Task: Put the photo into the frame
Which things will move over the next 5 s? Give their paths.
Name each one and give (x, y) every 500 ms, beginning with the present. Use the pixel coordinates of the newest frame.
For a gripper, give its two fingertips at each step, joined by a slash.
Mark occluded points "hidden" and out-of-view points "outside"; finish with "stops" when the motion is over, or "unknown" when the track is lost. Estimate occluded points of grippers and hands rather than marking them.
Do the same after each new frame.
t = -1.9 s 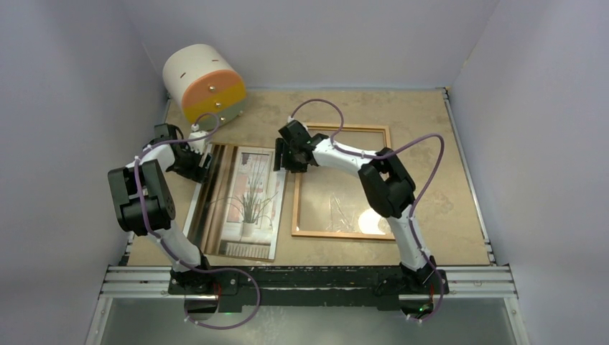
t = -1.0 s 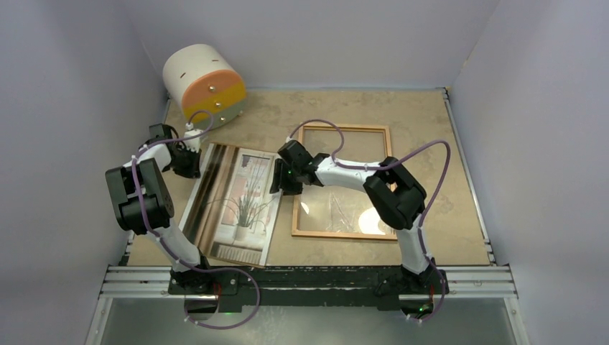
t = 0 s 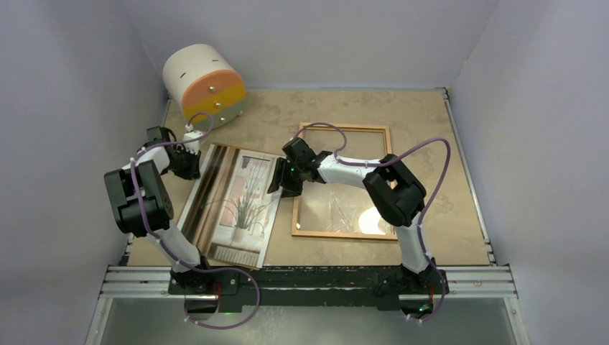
photo print of a plant: (230, 205) (230, 204) (239, 189) (258, 163) (277, 136) (350, 99) (355, 144) (350, 165) (345, 179) (336, 181) (341, 183)
robot's left gripper: (200, 176)/(201, 176) (206, 178)/(207, 179) (206, 178)/(207, 179) (201, 179)/(211, 184) (177, 166)/(198, 174) (169, 160)/(193, 168) (169, 161)/(194, 168) stops
robot's right gripper: (268, 192)/(281, 196) (263, 184)/(273, 187) (263, 183)/(266, 183) (262, 172)/(262, 172) (293, 122)/(293, 122) (374, 91)/(374, 91) (324, 126)/(324, 126) (298, 155)/(298, 155) (308, 154)/(308, 154) (307, 151)/(307, 151) (327, 152)/(327, 152)

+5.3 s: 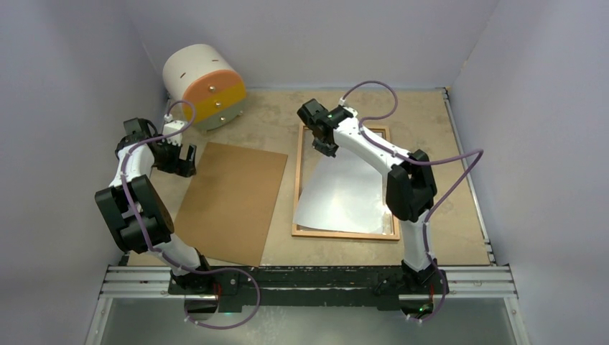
photo print of a plant: (346, 183) (345, 183) (347, 183) (351, 181) (357, 177) (365, 172) (361, 175) (356, 179) (351, 183) (348, 182) (345, 181)
robot's right gripper: (328, 151)/(328, 151) (330, 153)/(330, 153) (330, 155)/(330, 155) (344, 157)/(344, 157) (347, 136)/(347, 136) (359, 135)/(359, 135) (351, 143)/(351, 143) (347, 148)/(348, 147) (320, 154)/(343, 152) (308, 154)/(334, 153) (284, 159)/(310, 159)

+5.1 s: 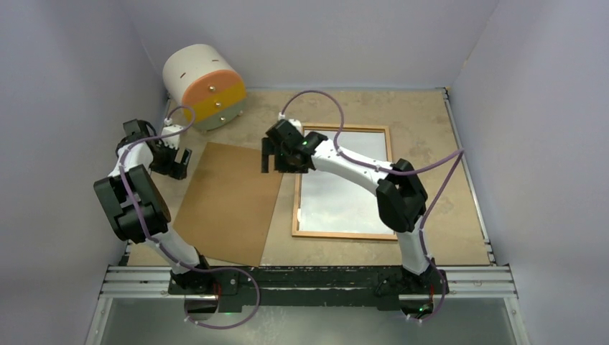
robot's left gripper: (163, 167)/(186, 176) (167, 176)/(190, 185) (172, 175)/(193, 185) (181, 167)/(200, 179) (192, 172)/(209, 183) (159, 164)/(179, 174) (165, 180)/(184, 190) (152, 163)/(171, 172) (159, 177)/(178, 186) (177, 170)/(194, 182) (177, 168)/(193, 181)
robot's right gripper: (266, 169)/(293, 170) (260, 193)/(285, 197) (254, 193)/(277, 200) (242, 190)/(261, 198) (222, 167)/(234, 172) (242, 188)/(263, 194) (251, 201)/(272, 209) (250, 201)/(272, 210) (252, 201)/(273, 211) (251, 202)/(272, 214) (247, 200)/(263, 213)

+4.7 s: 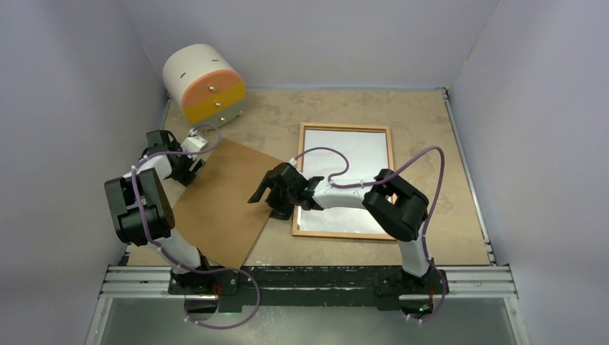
brown backing board: (226, 202) (223, 199) (241, 189) (266, 164) (289, 127) (285, 124) (274, 119) (270, 117) (277, 138) (273, 143) (272, 141)
robot's left gripper: (177, 169)/(193, 181) (176, 167)/(192, 180) (195, 180)/(209, 193) (193, 114)/(210, 141) (227, 128)/(234, 164) (256, 136)/(253, 168) (254, 133)/(254, 135) (257, 126)/(257, 128) (254, 136)/(254, 138) (252, 143)/(251, 145) (250, 138)/(250, 140)
robot's right gripper: (250, 202)/(269, 214) (238, 192)/(250, 203) (247, 183)/(251, 186) (284, 155)/(284, 155) (307, 127)/(307, 127) (305, 124)/(305, 124) (303, 119)/(303, 122) (311, 119)/(321, 131) (335, 152)/(348, 125) (307, 169)/(312, 139) (302, 151)/(303, 145)

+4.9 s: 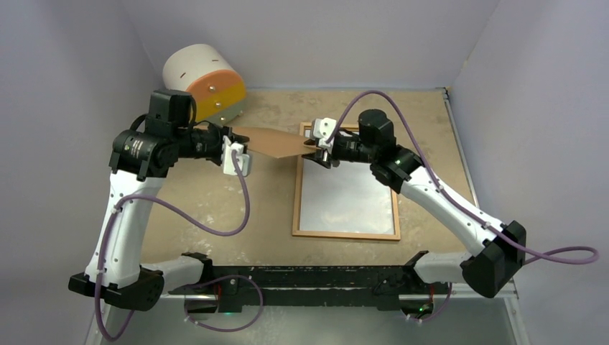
brown backing board: (270, 141) (283, 143) (300, 135) (297, 133) (302, 127) (303, 129) (299, 129) (299, 132) (300, 131) (304, 131) (320, 134)
robot's left gripper: (250, 139)/(250, 141) (244, 83)/(253, 118) (229, 62)/(248, 101) (262, 141)/(261, 176) (298, 169)/(287, 203) (309, 162)/(300, 197) (300, 160)/(292, 195) (304, 163)/(295, 197) (297, 162)/(288, 195) (280, 158)/(273, 192) (281, 159)/(276, 194)
robot's right gripper: (302, 154)/(304, 143) (298, 143)/(298, 143) (318, 123)/(318, 123) (325, 123)/(325, 123) (331, 117)/(331, 117) (331, 119)/(331, 119) (328, 120)/(328, 120) (328, 123)/(328, 123) (327, 124)/(327, 124) (326, 127)/(326, 127) (354, 123)/(354, 123)

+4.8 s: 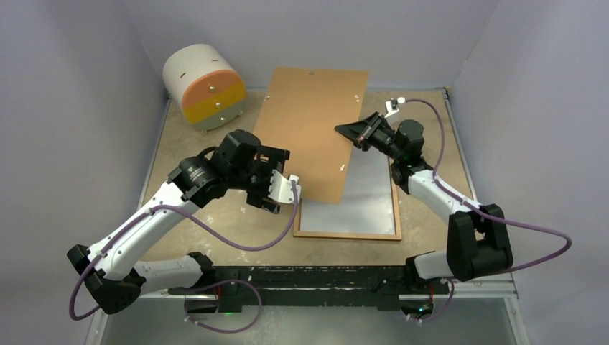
photo print of a plant: (344, 181) (344, 181) (344, 181) (344, 181) (344, 181) (338, 180) (326, 179) stops
brown backing board: (310, 134) (341, 133) (365, 134) (366, 143) (366, 145) (358, 150) (342, 156) (332, 162) (329, 165) (324, 168) (322, 167)
wooden picture frame: (345, 181) (345, 181) (345, 181) (345, 181) (345, 181) (339, 180) (326, 179) stops
robot's left gripper: (282, 159)/(276, 194) (272, 145)/(277, 176) (289, 144)/(299, 161) (296, 146)/(306, 158) (295, 147)/(305, 159) (294, 148)/(301, 157) (273, 150)/(281, 159) (260, 137)/(275, 156) (248, 135)/(265, 153) (247, 151)/(263, 169) (249, 152)/(264, 169)
robot's right gripper: (337, 127)/(337, 127) (377, 122)/(377, 122) (395, 124)/(395, 124) (394, 132)/(394, 132) (394, 133)/(394, 133) (389, 135)/(389, 135) (366, 140)/(366, 140) (355, 145)/(355, 145) (352, 149)/(352, 149) (345, 151)/(345, 151) (345, 148)/(345, 148)

